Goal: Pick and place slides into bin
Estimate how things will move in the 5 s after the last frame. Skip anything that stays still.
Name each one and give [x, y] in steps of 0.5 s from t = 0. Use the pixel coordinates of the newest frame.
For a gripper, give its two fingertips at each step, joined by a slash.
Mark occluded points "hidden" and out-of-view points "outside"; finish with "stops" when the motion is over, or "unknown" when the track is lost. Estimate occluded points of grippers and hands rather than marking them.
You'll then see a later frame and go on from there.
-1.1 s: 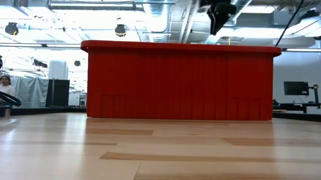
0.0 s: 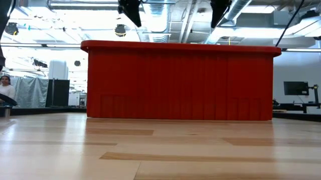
robot's left gripper: [140, 22]/[140, 22] [143, 21]/[143, 21] outside outside outside outside outside outside outside [79, 24]/[78, 23] [73, 28]/[73, 28]
robot's right gripper: [212, 26]/[212, 27] [210, 23]/[210, 23] outside outside outside outside outside [230, 4]/[228, 13] [244, 9]/[241, 15] [248, 33]/[246, 37] [248, 43]/[246, 46]

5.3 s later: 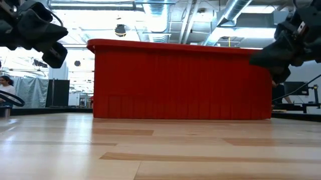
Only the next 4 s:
robot's right gripper: [250, 58]/[249, 62] [252, 65]/[251, 68] [257, 76]/[255, 78] [260, 76]/[258, 78] stops

